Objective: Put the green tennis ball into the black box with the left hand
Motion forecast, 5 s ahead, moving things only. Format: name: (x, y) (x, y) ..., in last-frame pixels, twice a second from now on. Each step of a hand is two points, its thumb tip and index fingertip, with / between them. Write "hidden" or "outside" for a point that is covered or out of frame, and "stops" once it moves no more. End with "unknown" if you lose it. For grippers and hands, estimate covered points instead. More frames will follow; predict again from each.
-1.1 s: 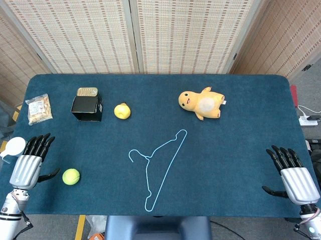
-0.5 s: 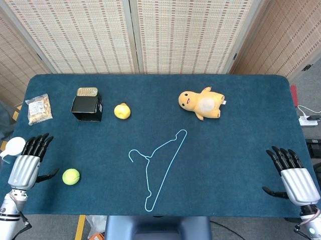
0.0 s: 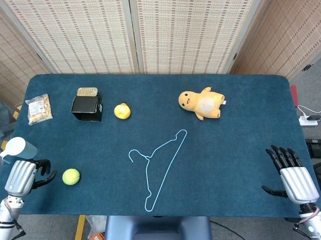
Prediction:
green tennis ball: (71, 176) (71, 176) (71, 176) (71, 176) (74, 172) (77, 160) (79, 149) (85, 137) (89, 130) (89, 121) (88, 111)
left robot hand: (56, 171)/(48, 173) (65, 197)/(60, 202) (73, 194)/(67, 199) (75, 188)/(69, 193) (78, 182)/(73, 187) (82, 171)/(77, 175) (85, 158)/(80, 161) (89, 145)/(85, 148) (96, 136)/(92, 140) (94, 131)/(90, 126) (92, 130)/(88, 113)
right robot hand: (262, 187)/(265, 149) (261, 188)/(264, 150) (258, 188)/(260, 151) (258, 190)/(259, 152) (260, 190)/(261, 153) (260, 189)/(262, 151) (260, 188)/(262, 151) (258, 187)/(260, 149) (258, 183)/(260, 147) stops

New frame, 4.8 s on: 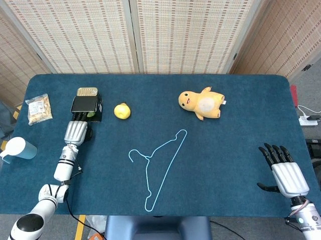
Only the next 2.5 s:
left robot hand: (91, 128)/(87, 113) (93, 132)/(91, 114) (93, 135)/(89, 117) (87, 140)/(84, 120) (75, 149)/(71, 127) (34, 178)/(18, 152)

